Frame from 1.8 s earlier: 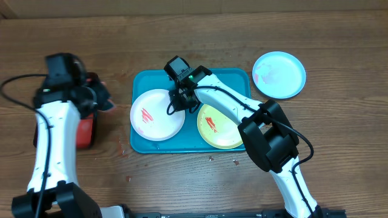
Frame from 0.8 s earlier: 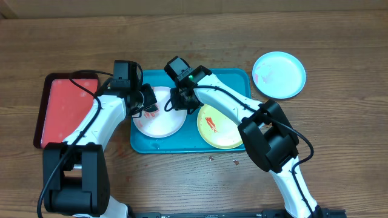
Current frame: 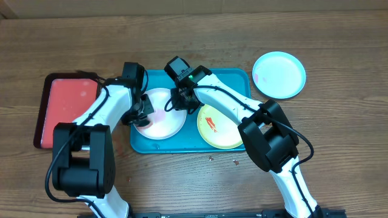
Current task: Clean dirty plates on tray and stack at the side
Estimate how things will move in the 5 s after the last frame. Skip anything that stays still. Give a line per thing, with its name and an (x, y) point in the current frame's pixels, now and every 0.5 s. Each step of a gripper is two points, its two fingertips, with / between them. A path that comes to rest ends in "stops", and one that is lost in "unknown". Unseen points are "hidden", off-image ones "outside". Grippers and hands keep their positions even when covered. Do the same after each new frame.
white plate: (159, 114) (159, 112) (159, 112) (157, 112) (155, 101) (162, 87) (169, 72) (206, 64) (246, 56) (263, 62) (272, 74)
green and pink sponge: (142, 117) (152, 104) (150, 109) (132, 103) (95, 88) (76, 98) (59, 109) stops
robot's left gripper: (138, 116)/(139, 116) (151, 99)/(151, 99) (146, 106)/(146, 106) (126, 100)/(126, 100) (86, 83)/(86, 83) (53, 107)/(53, 106) stops
robot's right gripper: (182, 108)/(190, 107) (182, 107)/(190, 107) (183, 108)/(190, 107) (186, 109)/(189, 109) (182, 92)/(182, 92) (175, 75)/(175, 75) (173, 63)/(173, 63) (180, 70)/(180, 69) (268, 57)/(268, 57) (307, 74)/(307, 74) (294, 77)/(301, 81)

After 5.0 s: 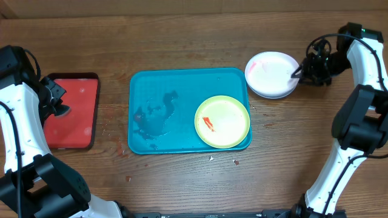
yellow plate: (222, 122) (222, 122) (222, 122) (217, 122) (211, 123) (209, 122) (201, 118) (197, 115) (194, 112) (191, 110) (190, 109)
green and pink sponge: (58, 110) (58, 109) (58, 109) (58, 109) (60, 107) (70, 99) (91, 93) (134, 99) (178, 105) (179, 107) (175, 109)
robot's left gripper: (54, 104)/(54, 104) (54, 104)/(54, 104) (54, 104)/(54, 103) (54, 103)/(54, 103) (56, 102)/(56, 101) (67, 94)/(68, 94) (97, 84)/(97, 84) (154, 85)/(154, 84) (184, 99)/(185, 99) (190, 108)/(190, 108) (166, 104)/(166, 104)
robot's right gripper: (292, 76)/(300, 80) (258, 75)/(284, 78) (233, 98)/(252, 93) (229, 114)/(241, 104) (228, 115)/(235, 111) (231, 121)/(238, 118) (222, 110)/(222, 110) (217, 112)/(223, 111) (220, 111)/(220, 111) stops

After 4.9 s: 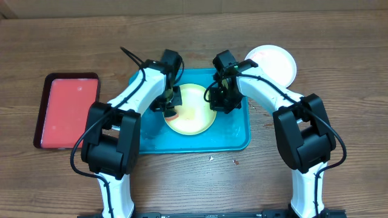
yellow plate: (190, 109) (191, 109) (191, 108) (189, 105) (191, 105) (191, 107) (190, 105) (189, 100) (191, 90) (187, 76) (178, 63)
green and pink sponge: (172, 109) (187, 109) (183, 106) (175, 97) (177, 92) (165, 87) (129, 95) (77, 111) (64, 118) (62, 121) (62, 121)
robot's left gripper: (166, 107)/(166, 107) (187, 102)/(188, 102) (182, 105)/(182, 105) (171, 91)/(171, 91) (191, 91)/(192, 91) (179, 91)/(179, 91) (100, 78)/(101, 78) (66, 108)/(66, 107) (61, 113)/(68, 106) (51, 107)/(72, 85) (52, 107)/(72, 85)
robot's right gripper: (218, 111)/(218, 111) (219, 111)/(219, 111) (219, 111)/(219, 111) (217, 110)/(217, 110) (219, 110)/(219, 110) (219, 110)/(219, 110) (216, 101)/(216, 101) (216, 99)/(216, 99) (215, 92)/(215, 92) (216, 69)/(216, 69) (183, 53)/(183, 53)

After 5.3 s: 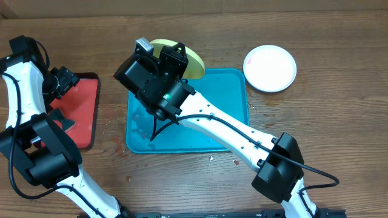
yellow plate: (176, 59) (217, 56) (259, 52) (281, 54) (272, 66) stops
robot's right gripper: (182, 50)/(182, 50) (194, 41)/(194, 41) (298, 48)/(298, 48) (307, 66)/(307, 66) (294, 68)/(307, 76) (278, 69)/(309, 80) (242, 79)/(274, 83) (244, 78)/(275, 83) (238, 40)/(269, 41) (233, 32)/(262, 27) (253, 86)/(282, 78)

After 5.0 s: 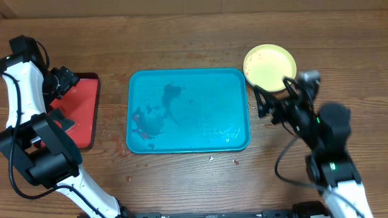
robot's left gripper: (52, 106)/(73, 85) (52, 106)/(73, 85) (52, 106)/(73, 85) (52, 106)/(73, 85) (52, 106)/(73, 85) (52, 106)/(73, 85) (52, 106)/(73, 85) (52, 106)/(73, 85) (43, 84)/(66, 60) (97, 91)/(131, 90) (105, 117)/(140, 122)
robot's right gripper: (253, 86)/(282, 78) (264, 92)/(294, 86) (278, 109)/(310, 104) (280, 119)/(311, 113) (281, 121)/(312, 121) (282, 120)/(314, 120) stops

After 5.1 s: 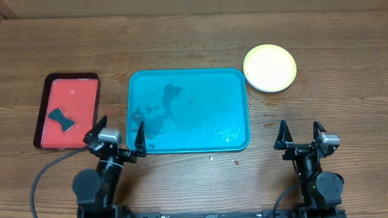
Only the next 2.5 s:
robot's left gripper: (108, 118)/(142, 123) (103, 126)/(137, 127) (96, 131)/(129, 127) stops

